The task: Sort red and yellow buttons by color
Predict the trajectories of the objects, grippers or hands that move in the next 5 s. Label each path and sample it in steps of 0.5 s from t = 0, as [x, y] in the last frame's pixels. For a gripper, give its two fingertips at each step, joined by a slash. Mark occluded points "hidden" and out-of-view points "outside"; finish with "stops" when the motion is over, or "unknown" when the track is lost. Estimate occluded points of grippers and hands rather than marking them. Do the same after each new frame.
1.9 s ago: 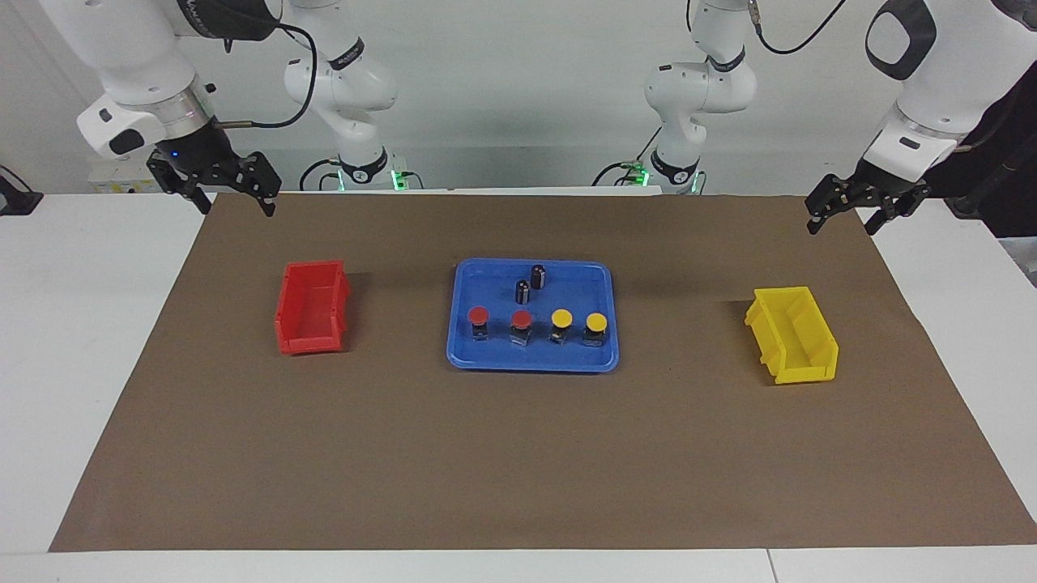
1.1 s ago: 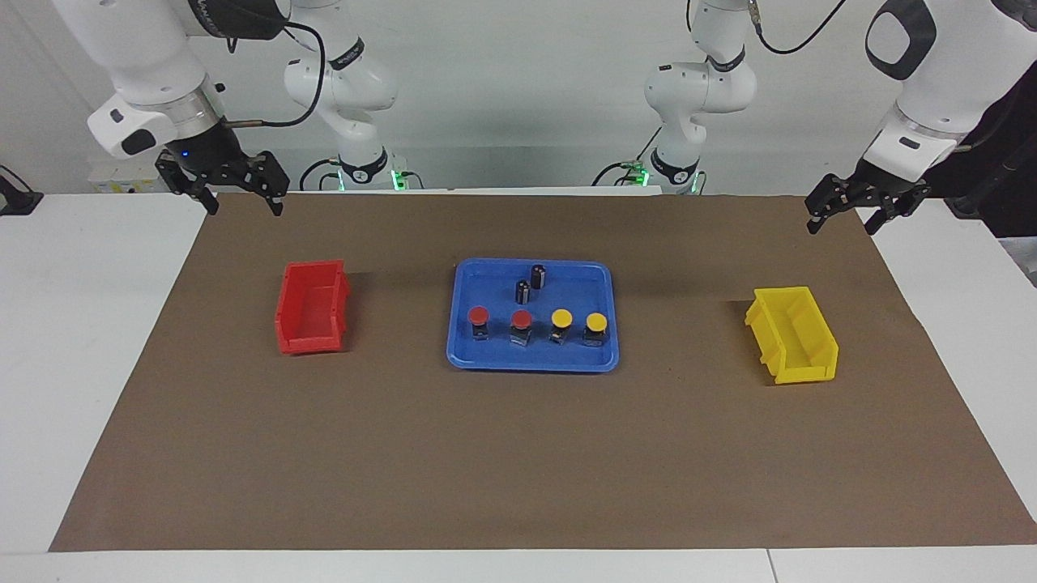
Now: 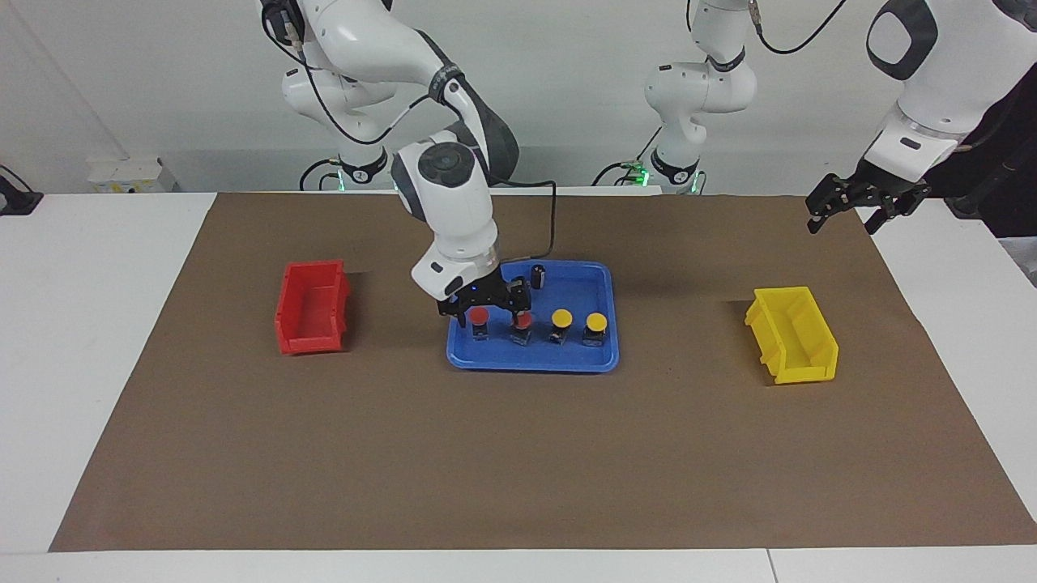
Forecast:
red button: [478, 322] [478, 322] [478, 322] [456, 309] [309, 276] [298, 289] [311, 292] stops
yellow button: [595, 329] [595, 329] [595, 329] [595, 329] [595, 329] [595, 329] [600, 327] [628, 318] [722, 303] [809, 299] [794, 313]
robot's left gripper: [816, 229]/[870, 229] [817, 230]/[870, 229] [817, 230]/[869, 229] [806, 242]/[857, 238] [632, 305]/[666, 300] [594, 329]/[626, 324] [583, 326]/[615, 321] [590, 328]/[608, 324] [731, 285]/[752, 282] [813, 293]/[832, 292] [792, 305]/[811, 305]
robot's right gripper: [463, 324]/[512, 321] [460, 324]/[501, 323] [466, 321]/[494, 320] [452, 308]/[471, 307] [303, 274]/[324, 272] [290, 288]/[309, 284] [303, 290]/[321, 287] [303, 291]/[326, 287] [293, 283]/[328, 276] [461, 291]/[496, 288] [499, 319]/[531, 316]

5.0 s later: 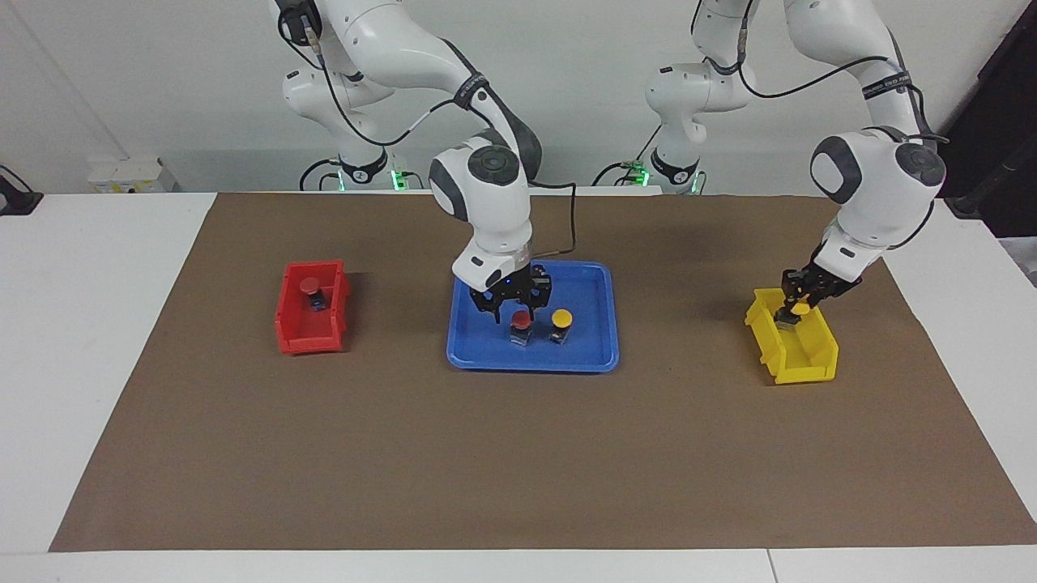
red button: [520, 327] [520, 327] [520, 327] [479, 319] [383, 310] [305, 310] [310, 317] stops
yellow button: [561, 325] [561, 325] [561, 325] [561, 325] [561, 325] [561, 325] [561, 325] [562, 325] [617, 323] [734, 323] [789, 333]
robot's left gripper: [791, 307]/[809, 306] [784, 312]/[809, 311] [796, 299]/[836, 298] [802, 293]/[850, 292] [636, 306]/[683, 300] [553, 335]/[597, 328] [543, 330]/[585, 324] [555, 328]/[573, 325] [591, 323]/[611, 318] [795, 317]/[817, 314] [818, 328]/[840, 327]
robot's right gripper: [499, 320]/[530, 318] [502, 329]/[531, 327] [511, 323]/[539, 321] [500, 320]/[520, 320] [351, 303]/[373, 300] [290, 307]/[311, 301] [299, 314]/[318, 309] [307, 322]/[326, 317] [302, 320]/[329, 313] [259, 296]/[308, 281] [217, 215]/[275, 205]

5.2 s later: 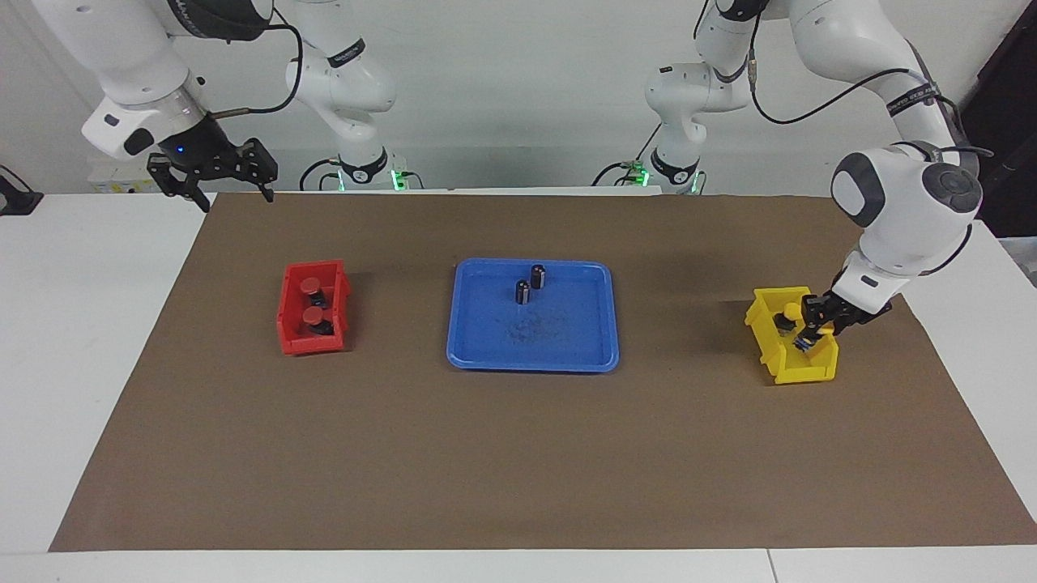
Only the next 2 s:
robot's left gripper: [813, 332]/[835, 332] [801, 345]/[822, 345] [799, 346]/[820, 345] [798, 343]/[827, 342] [816, 308]/[868, 308]
robot's right gripper: [210, 208]/[268, 199] [188, 208]/[250, 202] stops

